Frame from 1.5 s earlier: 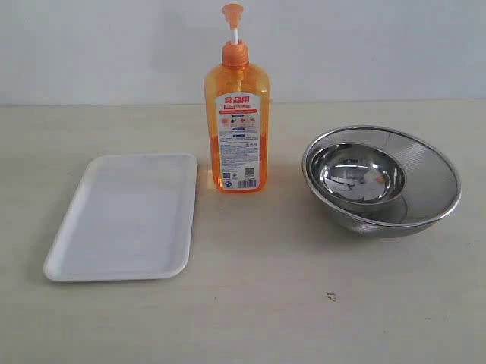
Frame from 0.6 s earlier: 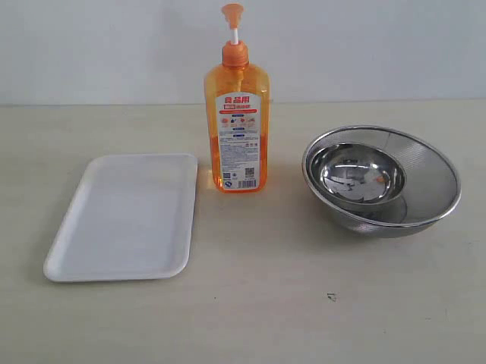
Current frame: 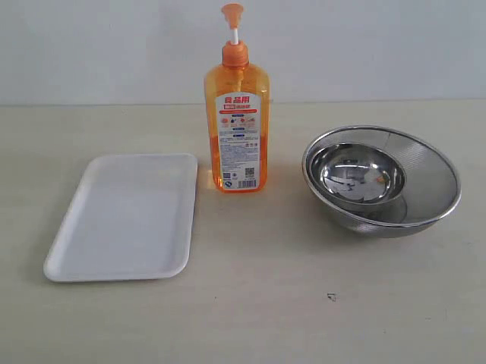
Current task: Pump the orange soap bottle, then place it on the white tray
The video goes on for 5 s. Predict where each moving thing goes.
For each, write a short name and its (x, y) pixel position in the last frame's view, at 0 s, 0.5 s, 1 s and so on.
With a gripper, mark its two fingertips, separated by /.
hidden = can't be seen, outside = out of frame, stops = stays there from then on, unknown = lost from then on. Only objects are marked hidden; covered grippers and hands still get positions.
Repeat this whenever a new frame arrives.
robot's left gripper: outside outside outside outside outside outside outside outside outside outside (2, 21)/(5, 23)

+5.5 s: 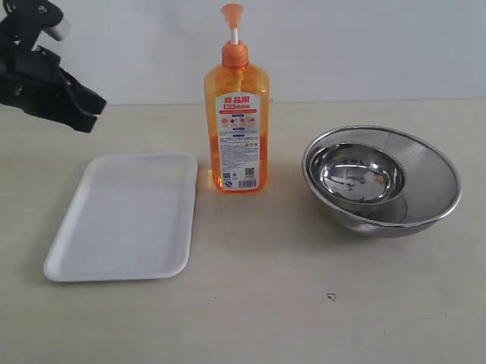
robot's left gripper: (102, 101)/(104, 103) (93, 46)/(94, 47) (122, 109)/(123, 110) (122, 85)/(137, 99) (121, 80)/(140, 97) (163, 75)/(173, 113) (174, 80)/(187, 112) (213, 88)/(223, 124) (242, 89)/(253, 125) (247, 86)/(263, 118) (246, 84)/(263, 115)

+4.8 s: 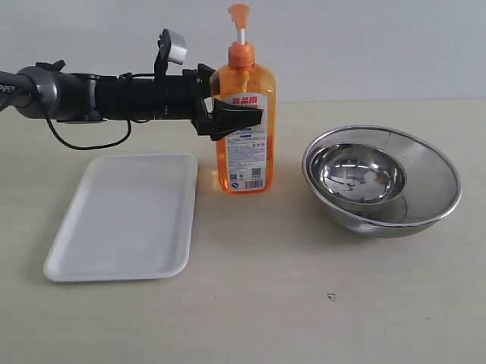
orange soap pump bottle: (244, 118) (244, 118) (247, 118) (248, 116) (249, 115) (249, 115) (249, 115) (248, 118) (224, 95) (218, 83) (208, 66)
robot's left gripper: (246, 84)/(263, 116) (246, 84)/(263, 115) (256, 86)/(274, 119) (257, 92)/(271, 112) (258, 93)/(271, 112) (258, 93)/(271, 112) (258, 93)/(271, 112) (261, 94)/(270, 117) (233, 66)/(251, 89) (218, 44)/(248, 60) (197, 51)/(238, 66)

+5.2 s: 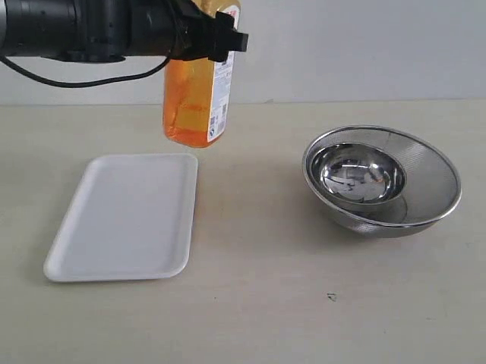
orange soap pump bottle: (203, 58) (204, 49) (230, 70) (237, 117) (229, 136) (229, 139) (229, 139) (229, 139) (230, 140) (231, 141) (234, 143)
robot's left gripper: (192, 25)/(236, 33) (189, 8)/(236, 20) (208, 47)/(256, 49) (215, 84)/(264, 86) (205, 100)/(254, 108) (209, 100)/(258, 110) (209, 100)/(258, 110) (210, 101)/(259, 111) (210, 101)/(259, 111) (214, 104)/(262, 115) (216, 105)/(263, 116)

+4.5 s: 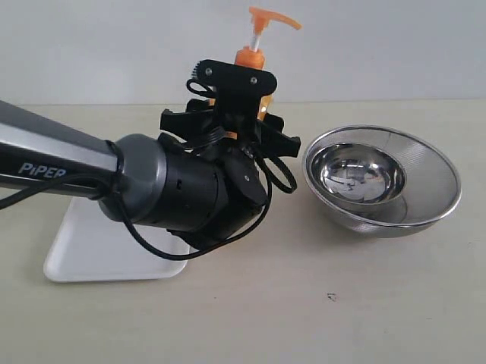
metal mesh strainer bowl: (381, 181) (382, 181) (382, 181) (383, 181) (382, 181) (382, 181) (379, 182) (376, 182) (356, 184) (344, 186) (344, 186)
small shiny steel bowl: (358, 176) (358, 176) (358, 176) (358, 176) (358, 176) (358, 176) (355, 176) (351, 177) (330, 180) (317, 182) (317, 182)
robot's left gripper: (214, 104)/(262, 115) (216, 105)/(263, 116) (229, 103)/(275, 117) (232, 105)/(278, 120) (201, 101)/(249, 109) (206, 101)/(253, 108) (209, 103)/(256, 111) stops
robot's right gripper: outside outside outside outside outside (482, 151)/(482, 151) (467, 164)/(467, 164) (452, 173)/(452, 173) (410, 173)/(410, 173) (449, 162)/(449, 162) (428, 64)/(428, 64)

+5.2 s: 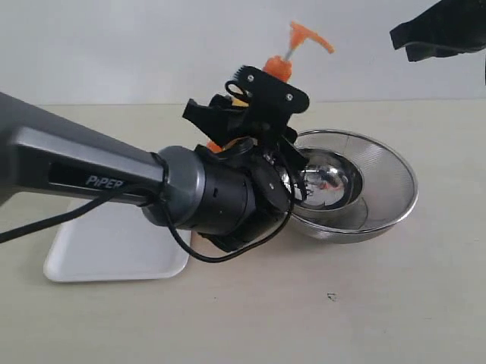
orange soap pump bottle: (235, 150) (232, 151) (229, 152) (227, 152) (228, 152) (228, 152) (228, 152) (227, 152) (225, 152) stops
robot's left gripper: (231, 102)/(273, 122) (223, 105)/(263, 127) (223, 105)/(262, 128) (223, 106)/(262, 128) (224, 107)/(262, 130) (225, 107)/(264, 129) (225, 107)/(264, 129) (225, 107)/(264, 129) (222, 107)/(261, 129) stops
robot's right gripper: (409, 54)/(409, 54) (386, 50)/(386, 50) (362, 6)/(362, 6) (325, 4)/(325, 4) (312, 33)/(312, 33) (305, 35)/(305, 35) (305, 35)/(305, 35) (303, 41)/(303, 41) (298, 42)/(298, 42) (295, 42)/(295, 42) (293, 46)/(294, 46)

